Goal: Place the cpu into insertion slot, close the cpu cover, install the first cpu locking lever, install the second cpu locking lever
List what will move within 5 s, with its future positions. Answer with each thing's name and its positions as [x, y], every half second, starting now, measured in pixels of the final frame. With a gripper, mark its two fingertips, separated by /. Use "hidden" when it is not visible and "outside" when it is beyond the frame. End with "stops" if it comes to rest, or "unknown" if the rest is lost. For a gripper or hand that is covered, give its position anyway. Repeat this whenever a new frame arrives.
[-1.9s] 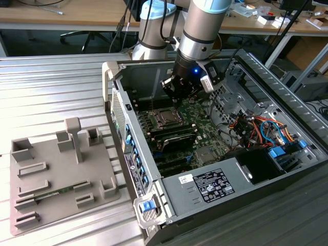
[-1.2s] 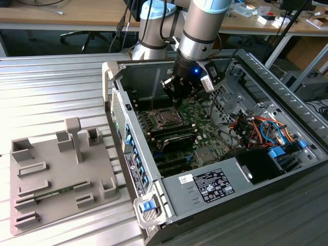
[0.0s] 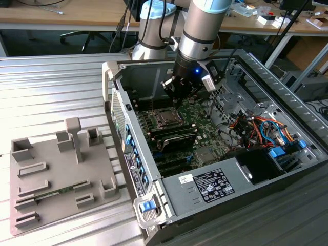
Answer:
gripper: [178, 104]/[178, 104] [177, 103]/[177, 103] [177, 103]/[177, 103] [177, 103]/[177, 103] [176, 103]/[176, 103] [175, 104]/[175, 104] [173, 104]/[173, 104] [173, 104]/[172, 104] stops

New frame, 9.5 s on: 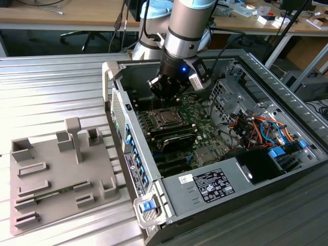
gripper: [166, 103]/[166, 104] [165, 104]/[165, 104] [164, 104]/[164, 104] [162, 104]/[162, 104] [161, 104]/[161, 104] [160, 105]/[160, 105] [159, 105]/[159, 105] [158, 105]/[157, 105] [156, 105]/[156, 105] stops

